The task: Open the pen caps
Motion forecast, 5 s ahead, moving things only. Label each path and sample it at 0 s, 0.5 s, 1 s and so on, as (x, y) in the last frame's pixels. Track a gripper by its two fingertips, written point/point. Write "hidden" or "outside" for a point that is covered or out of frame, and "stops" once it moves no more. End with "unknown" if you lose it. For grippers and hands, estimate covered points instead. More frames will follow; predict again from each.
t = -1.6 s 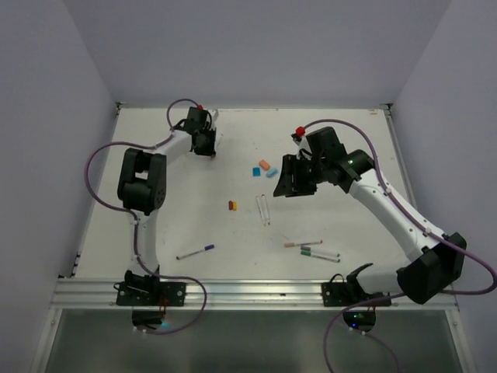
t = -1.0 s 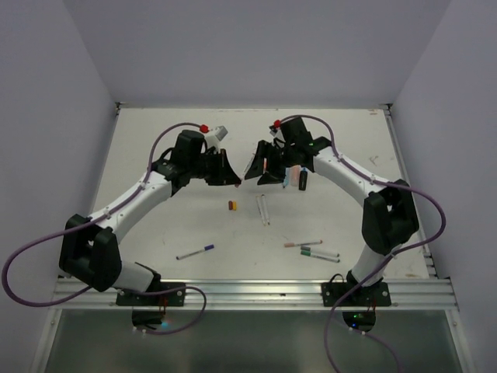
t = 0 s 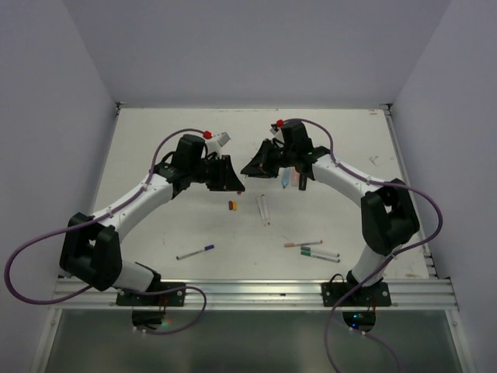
white pen with pink tip: (246, 176) (248, 174) (249, 173) (251, 166) (250, 159) (270, 138) (279, 146) (280, 171) (280, 195) (281, 201) (276, 202)
pink pen cap: (240, 190) (242, 188) (243, 185) (244, 178) (244, 171) (242, 195) (237, 207) (231, 206) (225, 205) stops
robot's left gripper: (239, 188)/(244, 188) (239, 193)/(245, 192) (244, 192)/(244, 192) (248, 183)/(248, 183) (248, 178)/(248, 178) (246, 205)/(247, 205) (229, 200)/(230, 200) (222, 209)/(222, 209) (224, 205)/(226, 205) (223, 206)/(228, 206) (217, 206)/(229, 205)
robot's right gripper: (243, 173)/(244, 174) (241, 174)/(242, 175) (244, 171)/(245, 172) (251, 162)/(252, 163) (249, 155)/(249, 156) (271, 125)/(272, 127) (278, 149)/(279, 150) (277, 187)/(279, 187) (278, 193)/(280, 194) (278, 199)/(280, 200) (274, 199)/(277, 199)

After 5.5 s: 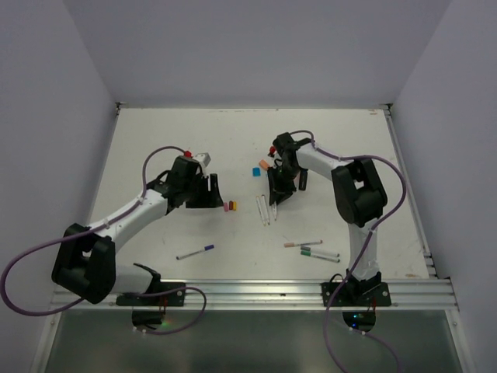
white pen with blue tip: (194, 253) (194, 253) (194, 253) (194, 253) (194, 253) (196, 240) (194, 247) (214, 220) (233, 196) (236, 178) (235, 174)
dark blue pen cap: (209, 247) (209, 247) (209, 247) (209, 247) hidden hidden hidden hidden (244, 207) (243, 193) (240, 190)
robot's left gripper: (206, 203)/(222, 203) (196, 206)/(214, 204) (163, 199)/(186, 188) (150, 205)/(170, 189) (152, 214)/(170, 196) (151, 219)/(168, 199) (154, 217)/(170, 198) (163, 202)/(179, 185) (201, 177)/(213, 166) (226, 179)/(232, 172) (234, 178)/(237, 174)
robot's right gripper: (271, 204)/(275, 204) (266, 204)/(274, 203) (225, 223)/(237, 212) (210, 240)/(216, 227) (205, 252)/(208, 240) (205, 248)/(207, 243) (206, 250)/(206, 250) (225, 234)/(226, 233) (241, 204)/(242, 203) (243, 187)/(243, 187) (239, 186)/(239, 185)

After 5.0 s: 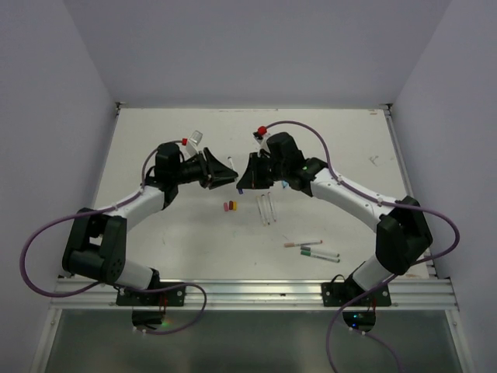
white pen with blue tip: (235, 174) (235, 173) (236, 173) (236, 176) (236, 179) (237, 181) (238, 178) (240, 175) (241, 172) (259, 140) (274, 154)
dark blue pen cap: (240, 190) (239, 190) (239, 189) (238, 193) (238, 197) (239, 198) (239, 195) (239, 192) (239, 188) (240, 198) (229, 185)
robot's left gripper: (234, 178)/(237, 174) (237, 178)/(237, 177) (237, 178)/(238, 177) (237, 184)/(238, 183) (239, 186)/(240, 185) (238, 189)/(242, 186) (237, 197)/(240, 195) (243, 196)/(243, 195) (243, 192)/(243, 192) (242, 201)/(242, 201) (231, 188)/(232, 188)
robot's right gripper: (239, 185)/(239, 185) (238, 186)/(238, 186) (242, 182)/(250, 182) (240, 167)/(248, 168) (233, 171)/(241, 172) (234, 174)/(235, 174) (235, 169)/(236, 169) (234, 168)/(235, 168) (242, 161)/(243, 162) (260, 132)/(260, 133) (275, 147)/(276, 148)

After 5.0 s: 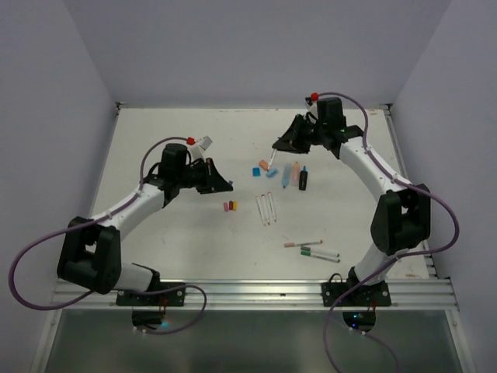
white pen with blue tip: (274, 155) (285, 199) (283, 204) stops
dark blue pen cap: (229, 185) (219, 206) stops
peach pen cap: (289, 245) (289, 245) (289, 245) (289, 245) (289, 245) (289, 245) (289, 245) (289, 245) (289, 245) (289, 245) (292, 255)
white pen with green cap: (320, 256) (320, 256) (320, 256) (320, 256) (320, 256) (320, 256) (320, 256) (320, 256) (320, 256) (320, 256) (322, 267)
robot's left gripper: (231, 188)/(232, 188) (218, 209)/(219, 209) (220, 209)/(222, 209) (218, 208)/(226, 207) (211, 207)/(225, 205) (198, 186)/(221, 182) (202, 183)/(222, 179) (199, 188)/(219, 183) (198, 190)/(219, 185) stops
robot's right gripper: (275, 147)/(276, 148) (284, 192)/(285, 192) (282, 199)/(283, 199) (278, 200)/(279, 200) (275, 198)/(281, 198) (281, 174)/(307, 176) (306, 212)/(321, 222) (310, 223)/(321, 235) (310, 228)/(320, 239) (311, 236)/(319, 246) (315, 241)/(315, 242)

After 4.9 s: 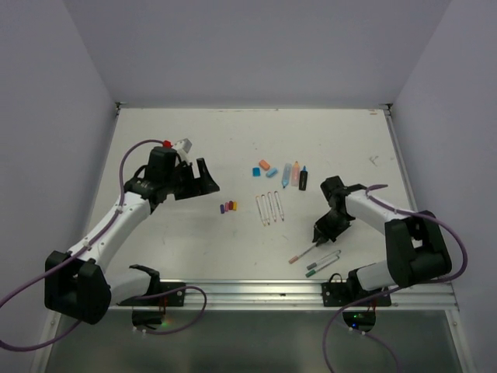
white pen with peach tip: (306, 252) (288, 205) (272, 188) (264, 181) (260, 182) (259, 181) (258, 180) (258, 168) (267, 155) (284, 187) (290, 203)
peach pen cap: (294, 260) (278, 218) (266, 207) (257, 200) (253, 200) (254, 198) (253, 196) (250, 192) (244, 208) (225, 211) (218, 213)
robot's left gripper: (198, 192)/(218, 188) (210, 187)/(227, 185) (241, 200)/(248, 202) (252, 206)/(257, 207) (256, 204)/(257, 204) (257, 202)/(258, 202) (258, 199)/(258, 199) (254, 191)/(254, 191) (246, 205)/(246, 205) (218, 209)/(219, 209) (217, 214)/(217, 214)
robot's right gripper: (316, 242)/(316, 243) (295, 193)/(296, 194) (275, 179)/(276, 180) (268, 170)/(269, 171) (264, 171)/(264, 171) (253, 172)/(260, 176) (253, 176)/(255, 177) (250, 166)/(252, 167) (260, 141)/(262, 143) (287, 193)/(290, 193) (287, 205)/(290, 205)

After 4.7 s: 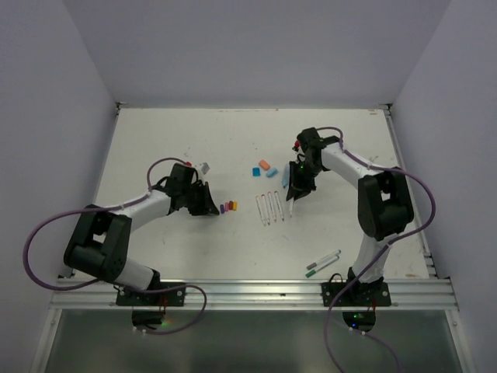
white pen with grey cap: (324, 260) (324, 260) (324, 260) (324, 260) (324, 260) (324, 260) (324, 260) (324, 260) (324, 259) (321, 248) (306, 198)
robot's left gripper: (217, 212)/(217, 212) (216, 213)/(219, 213) (212, 211)/(220, 210) (205, 211)/(216, 209) (205, 206)/(216, 205) (208, 205)/(219, 204) (207, 205)/(218, 204) (208, 205)/(219, 204) (208, 206)/(218, 205) (207, 205)/(218, 204) (231, 188)/(240, 189)
robot's right gripper: (289, 199)/(291, 200) (285, 205)/(288, 205) (285, 205)/(287, 205) (280, 204)/(288, 204) (302, 197)/(309, 199) (324, 239)/(327, 242) (324, 244)/(327, 247) (325, 251)/(329, 255) (325, 253)/(329, 257) (325, 254)/(327, 255) (298, 180)/(300, 182)

